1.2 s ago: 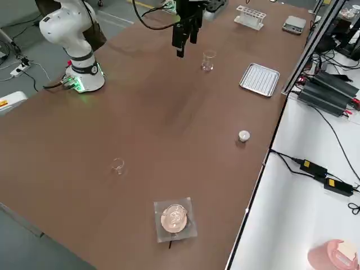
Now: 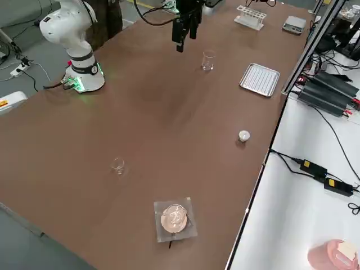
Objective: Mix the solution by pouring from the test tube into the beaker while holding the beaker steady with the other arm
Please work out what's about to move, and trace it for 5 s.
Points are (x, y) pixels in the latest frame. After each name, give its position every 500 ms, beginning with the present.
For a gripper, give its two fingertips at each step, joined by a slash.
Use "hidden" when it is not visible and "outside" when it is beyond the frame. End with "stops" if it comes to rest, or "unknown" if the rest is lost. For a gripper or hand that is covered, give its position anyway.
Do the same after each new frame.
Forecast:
robot's left gripper: outside outside (252, 1)/(255, 2) (252, 3)/(254, 4) (252, 4)/(254, 4) (251, 4)/(256, 5) (251, 0)/(261, 3) outside outside outside outside
robot's right gripper: (181, 51)/(192, 39) (178, 44)/(190, 32) (177, 39)/(189, 28) (177, 39)/(189, 27) (179, 36)/(190, 25) (179, 36)/(190, 24) (179, 36)/(190, 24) (180, 33)/(191, 22) (181, 32)/(192, 21) (184, 32)/(195, 21) (186, 31)/(197, 20)

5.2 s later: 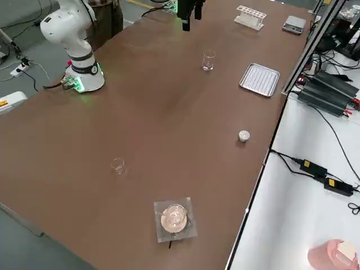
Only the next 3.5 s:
robot's right gripper: (187, 30)/(197, 19) (186, 31)/(197, 20) (183, 32)/(195, 21) (178, 33)/(191, 22) stops

